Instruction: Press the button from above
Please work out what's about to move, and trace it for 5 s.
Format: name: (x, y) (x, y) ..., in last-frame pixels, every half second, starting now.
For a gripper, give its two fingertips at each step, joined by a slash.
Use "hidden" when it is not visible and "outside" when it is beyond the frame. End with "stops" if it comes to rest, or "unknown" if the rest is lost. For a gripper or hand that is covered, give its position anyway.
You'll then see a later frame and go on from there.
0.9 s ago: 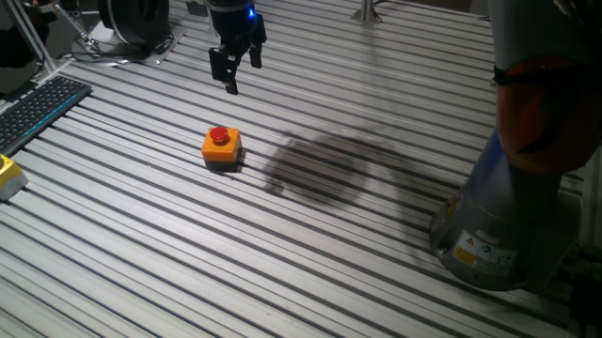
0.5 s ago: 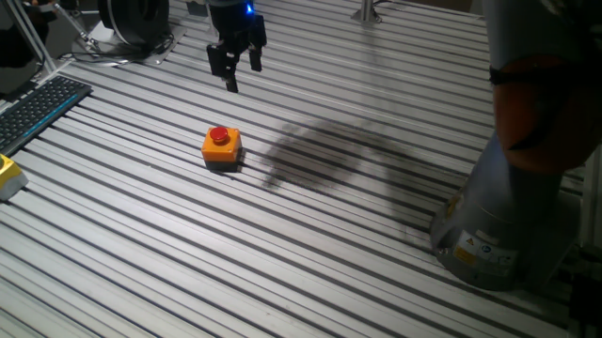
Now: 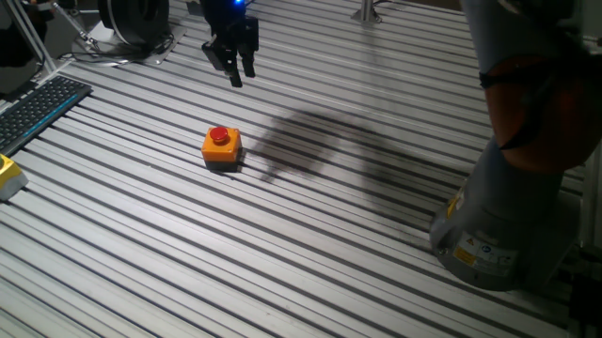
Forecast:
gripper: (238, 85)/(252, 74) (239, 82)/(242, 79) (238, 79)/(238, 79) (237, 75)/(237, 75) (240, 83)/(240, 83) (236, 92)/(236, 92) (233, 98)/(233, 98) stops

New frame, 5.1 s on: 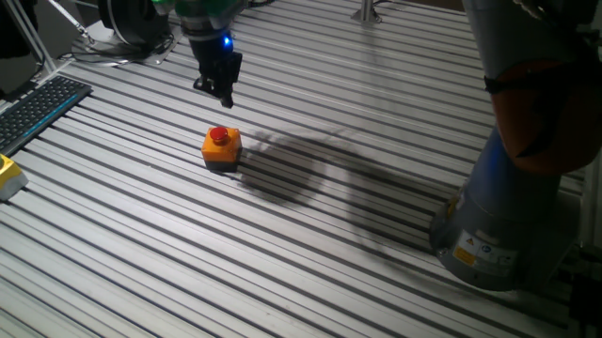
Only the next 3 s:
gripper: (228, 104)/(228, 104) (222, 114)/(222, 114) (220, 125)/(220, 125) (219, 130)/(219, 130) (218, 134)/(218, 134) (221, 129)/(221, 129) (223, 108)/(223, 108)

